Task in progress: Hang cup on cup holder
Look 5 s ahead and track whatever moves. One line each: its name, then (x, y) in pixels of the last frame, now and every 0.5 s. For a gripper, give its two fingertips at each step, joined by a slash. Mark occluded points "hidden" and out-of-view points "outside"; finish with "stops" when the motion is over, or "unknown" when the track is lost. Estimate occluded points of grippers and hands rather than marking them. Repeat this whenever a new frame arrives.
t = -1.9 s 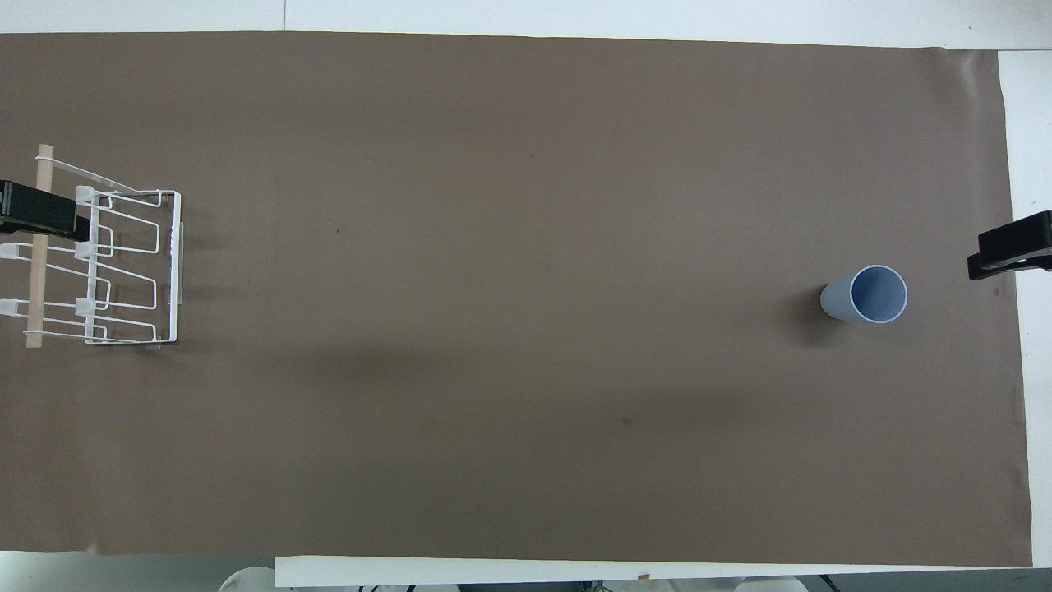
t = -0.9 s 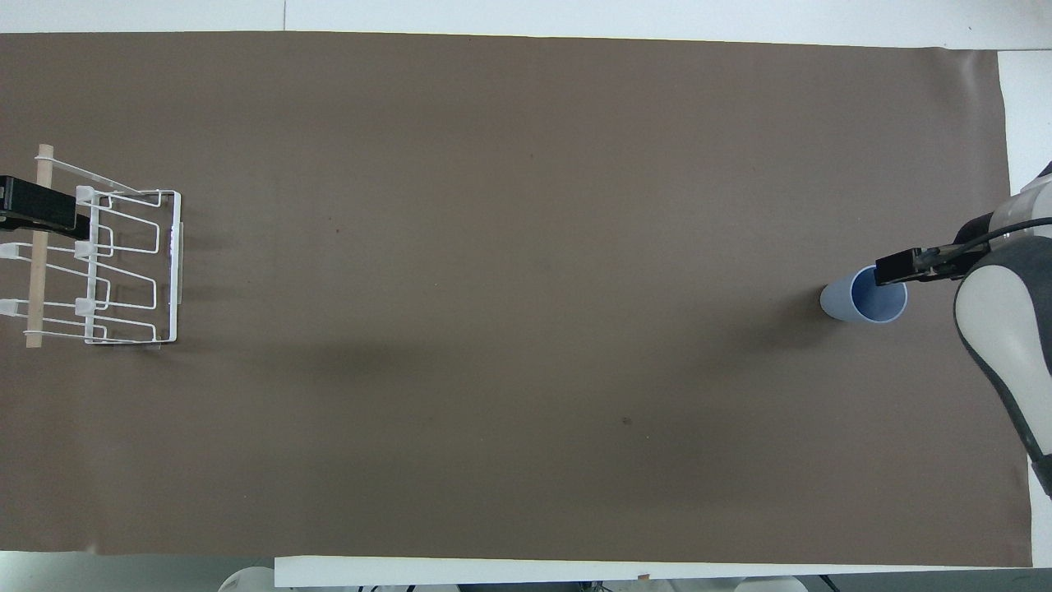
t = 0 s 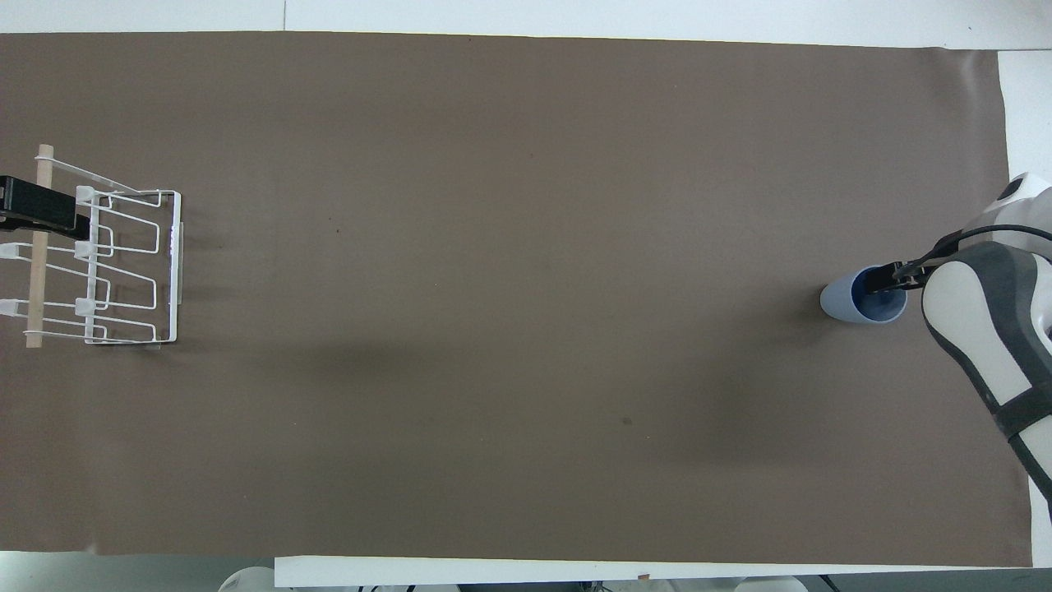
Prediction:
light blue cup: (865, 296) (863, 297) (833, 291) (702, 266) (495, 244) (391, 272) (378, 282) (376, 286) (377, 282) (330, 270) (209, 252)
robot's left gripper: (77, 227)/outside (77, 227)/outside (78, 231)/outside (92, 232)/(2, 254) (228, 201)/(176, 278) (281, 205)/(259, 301) (338, 221)/(316, 315) (387, 252)/(371, 324) (390, 254)/(373, 326) (340, 235)/(324, 304) (154, 199)/(116, 256)
robot's right gripper: (927, 280)/(868, 286) (893, 288)/(872, 290) (871, 288)/(868, 288) (754, 279)/(752, 279) (510, 262)/(507, 260) (423, 296)/(420, 294) (415, 303)/(412, 301) (411, 308)/(408, 306) (415, 309)/(400, 300) (561, 250)/(517, 195) (849, 236)/(780, 209)

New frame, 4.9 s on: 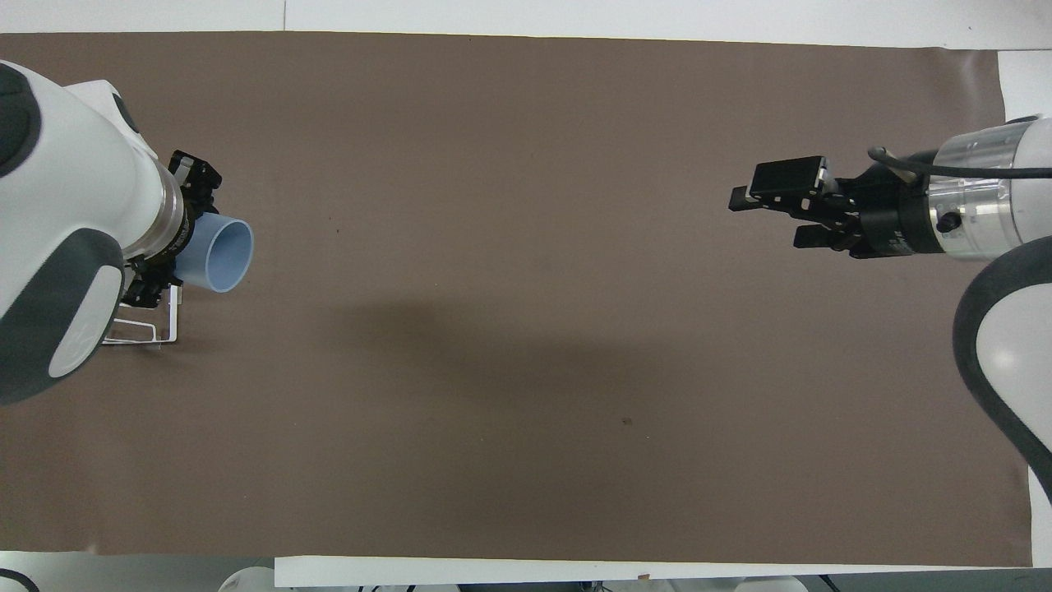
light blue cup: (209, 252) hidden (56, 151) (37, 169) (46, 178) (44, 178) (50, 178) (96, 197) (116, 206) stops
robot's left gripper: (188, 208)/(155, 269) (81, 158)/(33, 202) (67, 136)/(36, 186) (46, 152)/(23, 204) (52, 162)/(29, 214) (48, 161)/(25, 213) (58, 162)/(35, 212) (79, 154)/(50, 212) (90, 141)/(62, 208) (15, 149)/outside (86, 174)/(10, 233)
robot's right gripper: (801, 236)/(741, 204) (1045, 243)/(940, 227) outside/(971, 248) outside/(965, 255) outside/(958, 266) stops

